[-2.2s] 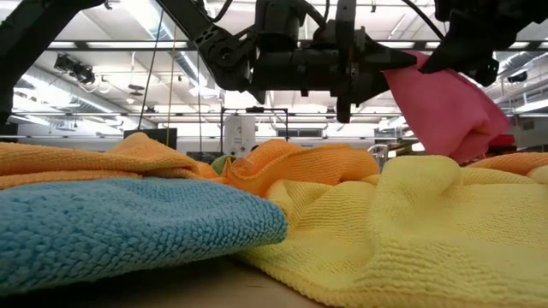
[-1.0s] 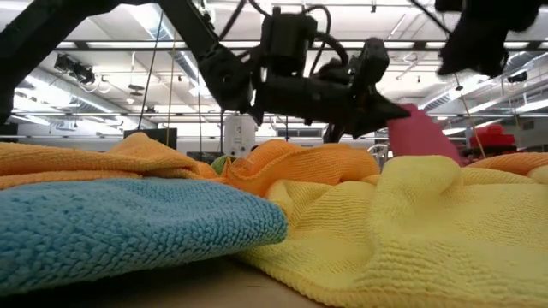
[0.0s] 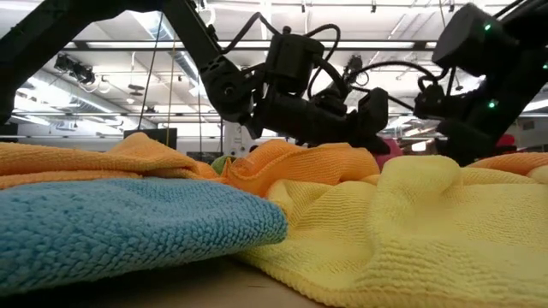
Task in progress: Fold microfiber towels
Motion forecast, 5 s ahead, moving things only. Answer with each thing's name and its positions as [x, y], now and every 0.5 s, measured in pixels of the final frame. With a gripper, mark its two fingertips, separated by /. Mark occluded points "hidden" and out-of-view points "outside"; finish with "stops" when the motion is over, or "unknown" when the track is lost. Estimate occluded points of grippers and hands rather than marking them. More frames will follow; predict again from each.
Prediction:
robot's left gripper: [385, 150]/[388, 149] [379, 166]/[383, 165] [378, 164]/[382, 163] [381, 162]/[384, 161] [388, 158]/[391, 157] [394, 135]/[397, 133] [394, 140]/[397, 138] [391, 154]/[395, 152] [390, 152]/[394, 150] [390, 151]/[394, 150] [408, 162]/[411, 163]
robot's right gripper: [428, 194]/[429, 193] [407, 170]/[407, 171] [419, 213]/[418, 212] [433, 160]/[430, 161] [457, 179]/[457, 179] [444, 200]/[444, 202] [448, 190]/[447, 192] [469, 185]/[467, 186] [404, 151]/[403, 154] [403, 200]/[403, 200] [402, 208]/[402, 207]

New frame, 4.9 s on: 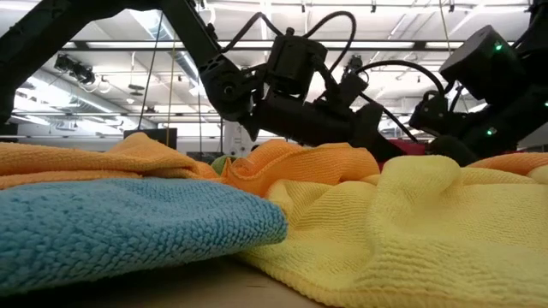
robot's left gripper: [408, 155]/[410, 154] [406, 172]/[408, 173] [404, 182]/[407, 184] [400, 190]/[408, 193] [400, 188]/[410, 192] [401, 185]/[414, 188] [410, 178]/[421, 182] [392, 185]/[400, 188] [400, 180]/[403, 182] [423, 156]/[433, 154] [411, 152]/[423, 153]
robot's right gripper: [401, 207]/[401, 206] [409, 202]/[408, 202] [420, 198]/[419, 199] [434, 168]/[433, 170] [397, 165]/[397, 167] [423, 182]/[422, 184] [412, 162]/[412, 164] [428, 187]/[428, 188] [430, 187]/[430, 188] [425, 183]/[424, 184] [432, 157]/[431, 160]

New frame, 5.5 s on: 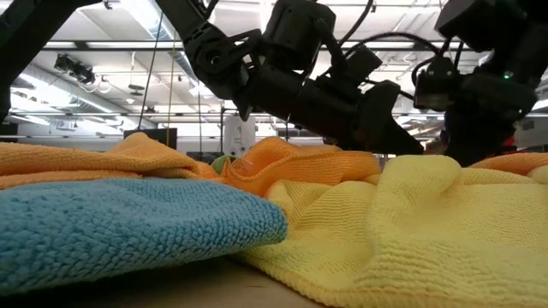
pink towel: hidden hidden hidden hidden hidden [441, 179] [438, 180] [415, 176] hidden hidden hidden
yellow towel: [415, 236] [415, 236] [415, 236] [415, 236] [410, 238] [396, 238] [360, 239] [339, 238] stops
blue towel: [122, 229] [122, 229] [122, 229] [122, 229] [118, 228] [109, 226] [84, 222] [66, 217] stops
orange towel: [509, 177] [509, 177] [509, 177] [509, 177] [512, 177] [507, 176] [499, 175] [480, 178] [479, 176] stops
orange towel with tag: [299, 173] [299, 173] [297, 174] [289, 175] [277, 177] [263, 176] [232, 175] [209, 175] stops
pale orange towel: [111, 171] [111, 171] [111, 171] [111, 171] [110, 171] [103, 171] [89, 172] [77, 173] stops
robot's left gripper: [413, 149]/[422, 148] [416, 168]/[425, 168] [428, 160]/[439, 160] [432, 185]/[443, 187] [433, 200]/[443, 205] [416, 207]/[425, 211] [402, 223]/[406, 228] [361, 184]/[362, 184] [370, 175]/[370, 175] stops
robot's right gripper: [436, 186]/[436, 187] [439, 165]/[438, 168] [412, 163]/[416, 167] [414, 189]/[426, 201] [410, 148]/[415, 162] [401, 152]/[389, 147] [417, 170]/[402, 156] [410, 157]/[395, 140] [414, 180]/[398, 159] [426, 216]/[409, 190] [424, 212]/[417, 200]

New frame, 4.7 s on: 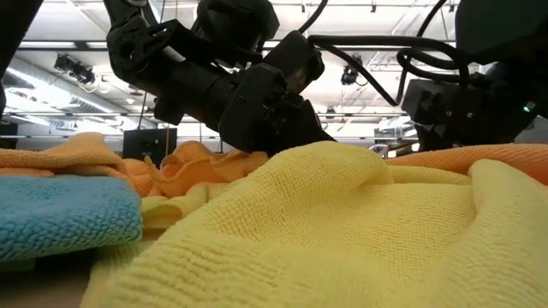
pink towel: hidden hidden [437, 156] [380, 122] hidden hidden hidden hidden hidden hidden hidden
yellow towel: [338, 237] [338, 237] [338, 237] [338, 237] [347, 230] [358, 222] [369, 214] stops
orange towel: [478, 174] [478, 172] [478, 172] [476, 173] [458, 176] [437, 180] [415, 184] stops
orange towel with tag: [211, 176] [211, 176] [211, 176] [211, 175] [223, 173] [239, 171] [255, 170] stops
pale orange towel: [77, 173] [77, 173] [77, 173] [77, 173] [82, 175] [88, 177] [95, 179] stops
robot's left gripper: [370, 174]/[371, 174] [371, 174]/[371, 174] [371, 174]/[371, 174] [372, 171]/[372, 171] [355, 178]/[355, 178] [339, 170]/[340, 170] [343, 165]/[344, 165] stops
robot's right gripper: [425, 215]/[411, 192] [422, 208]/[419, 203] [416, 164]/[415, 162] [368, 116]/[367, 114] [344, 135]/[343, 132] [336, 151]/[334, 149] [336, 170]/[334, 168] [343, 171]/[341, 170] [351, 176]/[346, 171] [354, 178]/[349, 173] [357, 180]/[352, 175]

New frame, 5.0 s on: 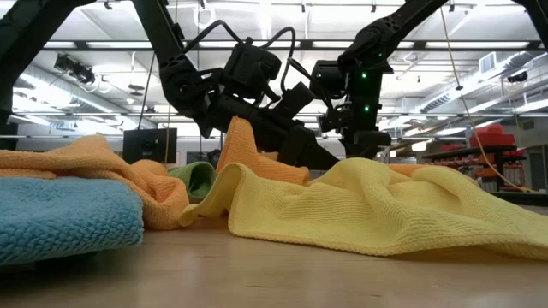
orange towel with tag: [257, 170] [257, 170] [257, 170] [257, 170] [257, 170] [259, 169] [265, 173] stops
robot's left gripper: [345, 165]/[345, 166] [345, 165]/[346, 166] [345, 165]/[345, 166] [345, 165]/[345, 166] [346, 162]/[346, 163] [349, 157]/[350, 157] [353, 153]/[354, 154] stops
robot's right gripper: [357, 180]/[352, 175] [358, 173]/[352, 170] [363, 170]/[358, 169] [353, 171]/[352, 173] [354, 177]/[354, 181] [359, 180]/[360, 184] [361, 173]/[363, 178] [369, 170]/[369, 175] [361, 170]/[361, 171] [358, 178]/[358, 179] [359, 194]/[360, 195]

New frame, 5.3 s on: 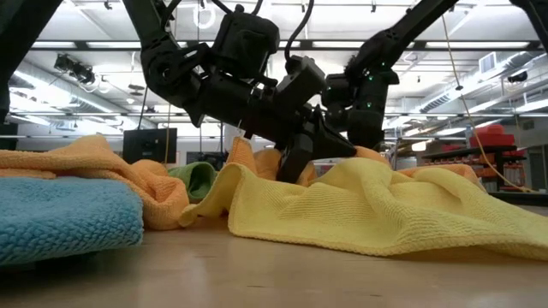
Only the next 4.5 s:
yellow towel: [371, 212] [371, 212] [371, 212] [371, 212] [373, 210] [377, 205] [381, 198] [360, 187] [348, 200] [352, 207]
orange towel: [415, 181] [415, 181] [415, 181] [415, 171] [391, 144] [369, 122] [351, 107] [333, 95] [338, 87] [339, 80]
robot's left gripper: [354, 149]/[355, 151] [357, 149]/[357, 150] [353, 152]/[354, 154] [356, 125]/[356, 126] [323, 74]/[323, 74] [287, 9]/[286, 7] outside outside outside outside
robot's right gripper: [358, 177]/[358, 178] [357, 161]/[358, 166] [342, 108]/[341, 113] [372, 101]/[366, 111] [376, 88]/[372, 99] [399, 81]/[394, 97] [427, 116]/[419, 125] [407, 122]/[398, 128] [431, 110]/[418, 117] [450, 87]/[435, 98]

